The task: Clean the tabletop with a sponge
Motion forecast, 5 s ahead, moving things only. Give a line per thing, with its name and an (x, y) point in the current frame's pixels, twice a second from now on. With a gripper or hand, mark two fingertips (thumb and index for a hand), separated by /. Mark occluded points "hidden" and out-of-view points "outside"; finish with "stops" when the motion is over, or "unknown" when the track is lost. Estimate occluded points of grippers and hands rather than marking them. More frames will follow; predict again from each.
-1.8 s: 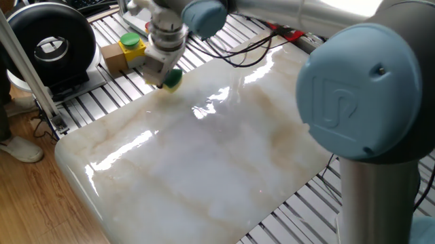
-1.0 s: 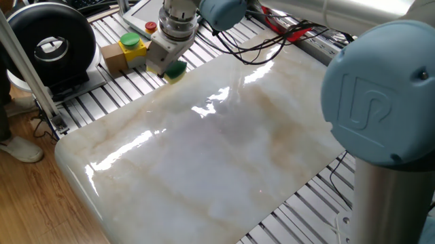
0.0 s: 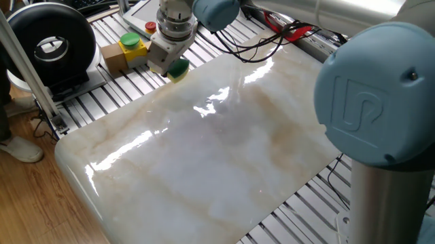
green and yellow sponge: (169, 68) (170, 66) (169, 66) (168, 67) (167, 69) (162, 70) (157, 72) (142, 81) (129, 89) (126, 90) (125, 91)
human hand: outside outside outside outside outside outside outside outside (86, 70)/(122, 96) (99, 74)/(140, 96) (101, 76)/(142, 97)
gripper: (170, 69)/(171, 67) (170, 66)/(172, 65) (169, 68)/(171, 66) (169, 69)/(171, 67) (169, 71)/(170, 69) (164, 72)/(166, 71) (156, 74)/(158, 73) (143, 81)/(145, 80) (123, 97)/(126, 97) stops

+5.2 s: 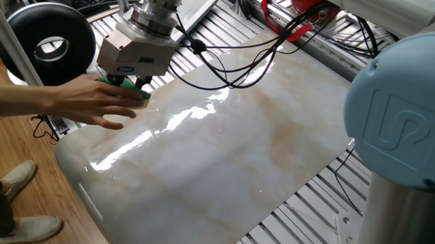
green and yellow sponge: (124, 92) (123, 94) (122, 95) (124, 94) (123, 95) (122, 97) (122, 98) (124, 99) (134, 95) (151, 88) (160, 84)
human hand: (101, 77)/(141, 97) (100, 82)/(139, 99) (100, 85)/(137, 102) (107, 80)/(143, 99) (107, 82)/(142, 100) (105, 85)/(140, 102) (104, 87)/(139, 103) outside outside outside outside
gripper: (121, 99)/(124, 99) (121, 99)/(123, 99) (121, 99)/(123, 99) (124, 98)/(126, 98) (123, 99)/(126, 98) (122, 101)/(125, 100) (121, 102)/(124, 101) (123, 101)/(125, 100) (135, 97)/(137, 96) (151, 90)/(152, 89) (160, 84)/(162, 83)

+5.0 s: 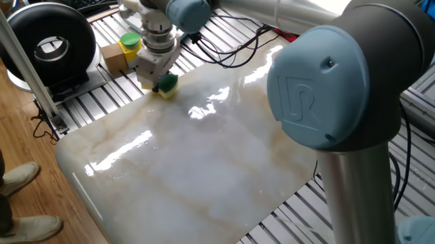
green and yellow sponge: (160, 84) (161, 86) (161, 89) (162, 91) (162, 92) (162, 93) stops
gripper: (160, 84)/(161, 83) (162, 85)/(163, 83) (160, 84)/(161, 83) (163, 92)/(164, 90) (163, 93)/(165, 92) (162, 93)/(164, 92) (161, 94)/(163, 92) stops

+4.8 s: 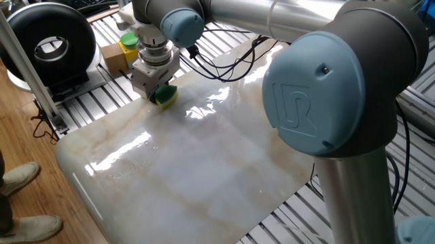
green and yellow sponge: (160, 94) (159, 94) (158, 95) (157, 96) (156, 96) (152, 98) (150, 100) (148, 102) (146, 105) (143, 107) (142, 109)
gripper: (159, 95)/(160, 93) (158, 95)/(160, 94) (158, 96)/(159, 94) (157, 96)/(158, 94) (155, 97)/(157, 95) (152, 99)/(154, 97) (150, 101)/(151, 99) (148, 103)/(150, 101) (146, 104)/(148, 103) (143, 107)/(145, 105) (142, 108)/(143, 107)

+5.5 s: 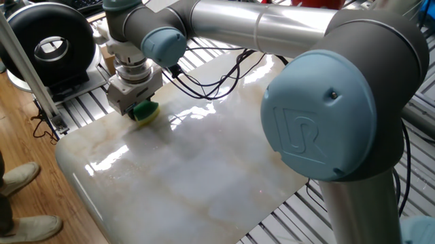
green and yellow sponge: (140, 111) (139, 113) (136, 116) (133, 119) (129, 123) (125, 127) (122, 127) (123, 113) (135, 91) (160, 79) (176, 78)
gripper: (140, 111)/(142, 109) (138, 113)/(140, 111) (135, 116)/(137, 115) (133, 119)/(135, 118) (130, 123)/(132, 122) (125, 126)/(128, 125) (123, 126)/(125, 125) (125, 113)/(127, 112) (141, 90)/(143, 88) (162, 79)/(164, 78) (176, 79)/(178, 78)

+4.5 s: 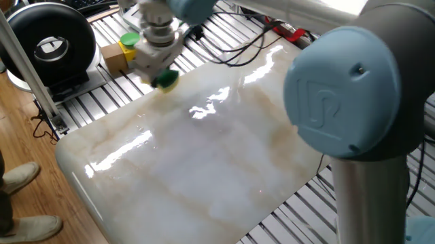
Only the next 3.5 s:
green and yellow sponge: (160, 79) (176, 78) (181, 79) (184, 80) (189, 78) (193, 77) stops
gripper: (161, 80)/(163, 78) (176, 79)/(177, 78) (181, 81)/(182, 80) (184, 81)/(186, 79) (189, 79)/(190, 77) (192, 77)/(193, 75) stops

